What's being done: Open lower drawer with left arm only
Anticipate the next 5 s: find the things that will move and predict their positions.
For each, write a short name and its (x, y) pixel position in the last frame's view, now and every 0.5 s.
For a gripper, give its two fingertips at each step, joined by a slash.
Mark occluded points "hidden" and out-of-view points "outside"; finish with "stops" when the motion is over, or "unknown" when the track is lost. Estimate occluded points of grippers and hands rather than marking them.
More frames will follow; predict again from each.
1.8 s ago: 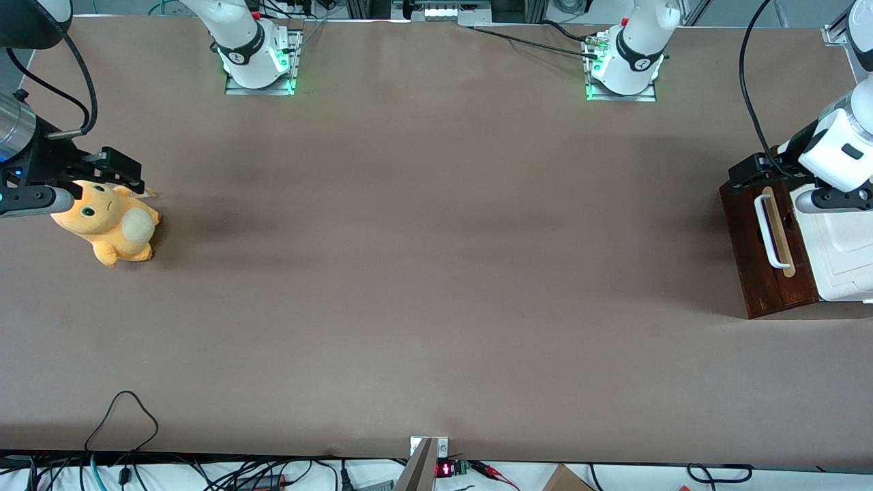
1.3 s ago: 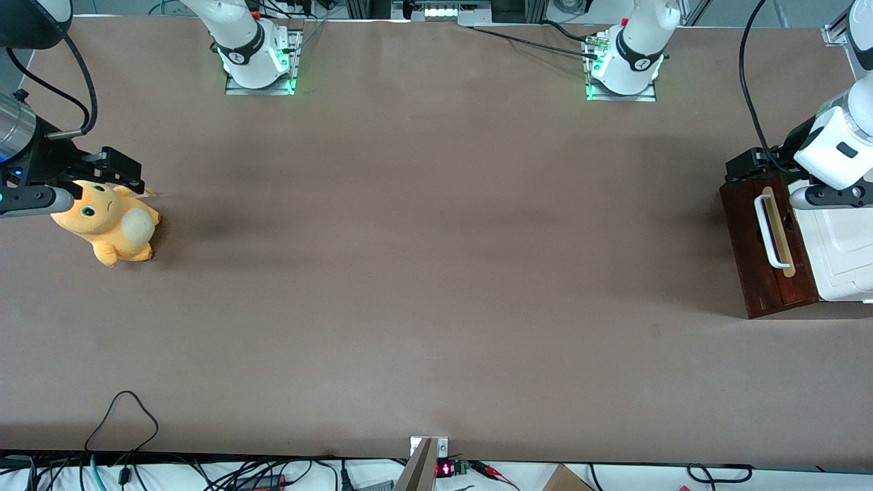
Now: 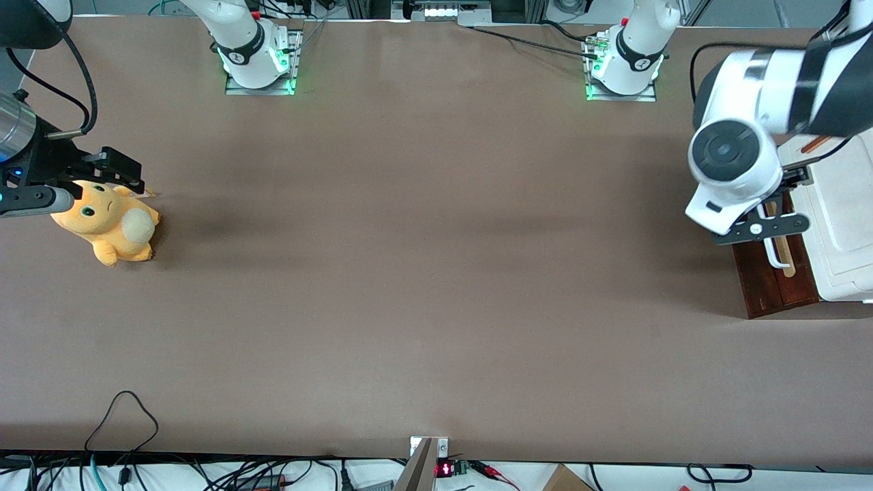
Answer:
gripper: (730, 199)/(787, 186) (720, 212)/(764, 197) (717, 217)/(754, 204) (725, 224)/(758, 213) (738, 224)/(764, 212) (755, 228)/(777, 218) (762, 230)/(781, 221) (768, 236)/(786, 228) stops

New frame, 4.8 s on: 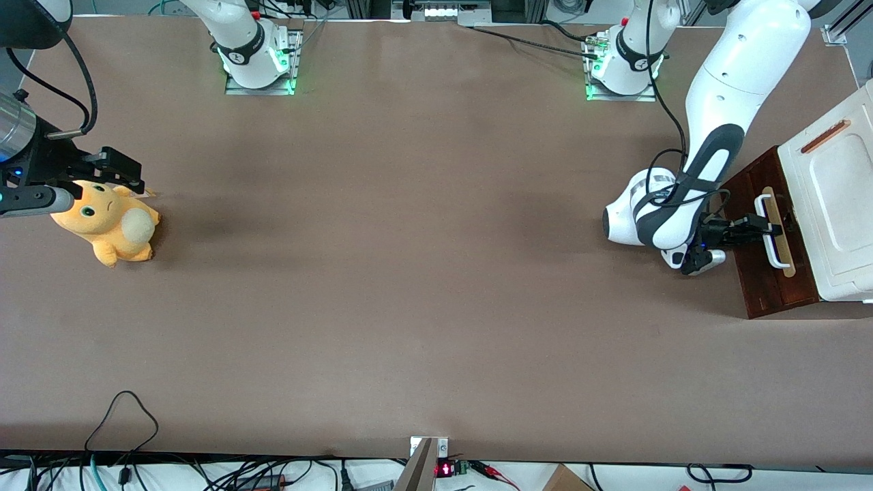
dark wooden drawer with white handle: (802, 229) (802, 229) (802, 229) (802, 229) (802, 229) (796, 229) (788, 229) (779, 229) (770, 229) stops
gripper: (771, 237)/(783, 230) (773, 236)/(783, 231) (774, 235)/(784, 230) (775, 235)/(783, 231) (778, 233)/(783, 230) (775, 234)/(780, 231) (750, 234)/(755, 231) (742, 233)/(747, 231) (740, 234)/(746, 231) (725, 238)/(746, 226) (693, 236)/(728, 224)

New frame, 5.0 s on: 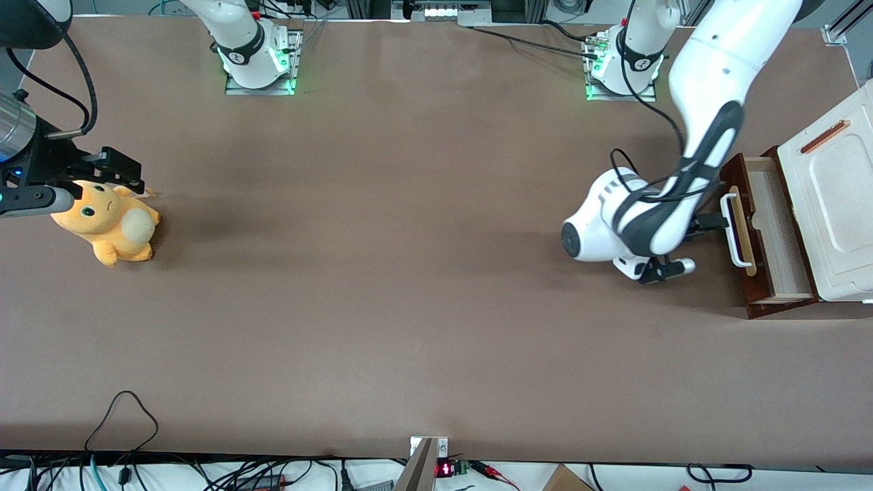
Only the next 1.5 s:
gripper: (693, 236)/(727, 223) (668, 233)/(716, 221) (690, 215)/(741, 207) (696, 207)/(746, 203)

